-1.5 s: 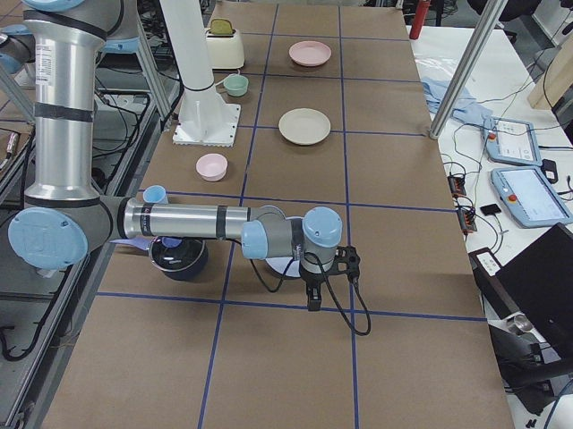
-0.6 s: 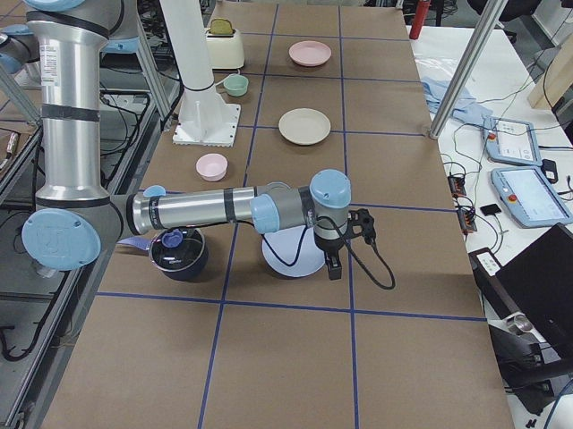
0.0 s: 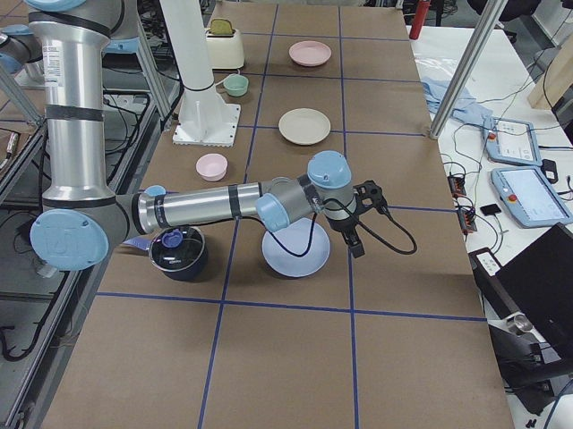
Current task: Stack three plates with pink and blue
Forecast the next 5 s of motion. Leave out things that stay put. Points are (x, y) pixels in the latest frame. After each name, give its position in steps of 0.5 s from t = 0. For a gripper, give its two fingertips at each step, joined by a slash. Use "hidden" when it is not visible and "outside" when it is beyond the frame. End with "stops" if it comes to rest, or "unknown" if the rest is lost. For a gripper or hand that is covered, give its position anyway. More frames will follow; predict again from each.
pink plate: (310, 53) (310, 53) (310, 53) (310, 53) (310, 54) (309, 55) (310, 54) (315, 56) (318, 69) (319, 85) (314, 109)
robot's left gripper: outside outside/(325, 4) (325, 16)/(319, 22) (319, 37)/(316, 42) (314, 48)/(311, 53) (312, 51)/(311, 52) (313, 48)/(313, 49) (326, 42)/(326, 42) (333, 48)/(333, 48) (319, 84)/(319, 84) (314, 104)/(314, 104)

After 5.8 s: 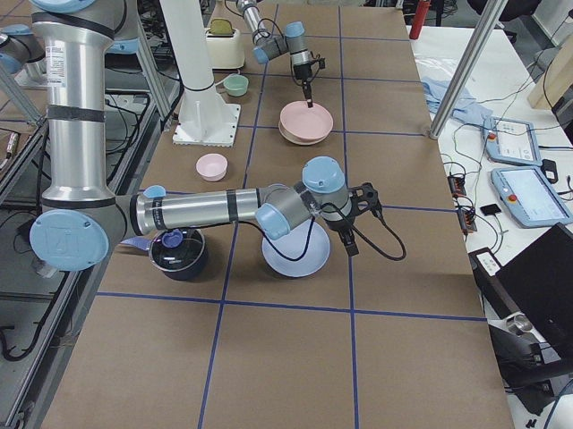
light blue plate: (295, 247) (295, 247) (295, 247) (295, 247) (296, 246) (296, 246) (296, 246) (302, 237) (307, 228) (329, 187) (342, 150)
robot's left gripper: (308, 110)/(308, 110) (307, 110)/(307, 111) (308, 106)/(307, 109) (312, 87)/(307, 92) (329, 54)/(321, 61) (339, 35)/(328, 43) stops
robot's right gripper: (343, 225)/(353, 251) (343, 225)/(353, 251) (343, 224)/(353, 251) (340, 217)/(347, 243) (318, 224)/(322, 249) (298, 252)/(301, 274) (293, 269)/(294, 288) (291, 276)/(292, 283) (304, 261)/(304, 263) (337, 219)/(337, 220) (347, 165)/(347, 166)

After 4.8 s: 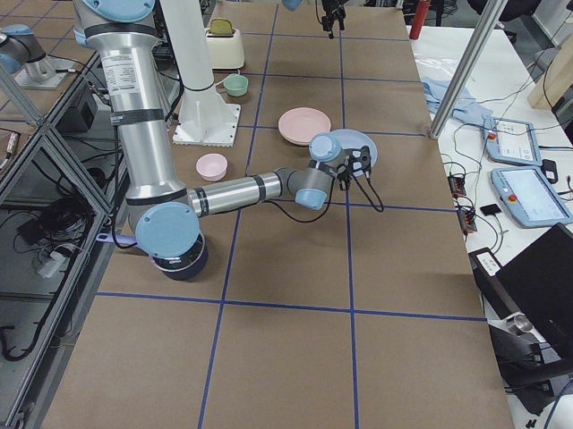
light blue plate: (347, 153) (333, 143) (319, 134) (305, 125) stops
robot's left gripper: (339, 34)/(329, 42) (339, 35)/(329, 42) (339, 35)/(329, 43) (339, 36)/(329, 44) (339, 36)/(329, 44) (337, 37)/(328, 45) (338, 33)/(331, 42) (339, 1)/(333, 11) outside outside outside
robot's right gripper: (348, 181)/(348, 182) (335, 143)/(335, 144) (311, 134)/(311, 135) (304, 132)/(304, 134) (310, 119)/(309, 135) (332, 134)/(333, 151) (348, 170)/(354, 188) (346, 228)/(355, 253) (332, 264)/(339, 293) (324, 275)/(328, 305) (320, 278)/(324, 309)

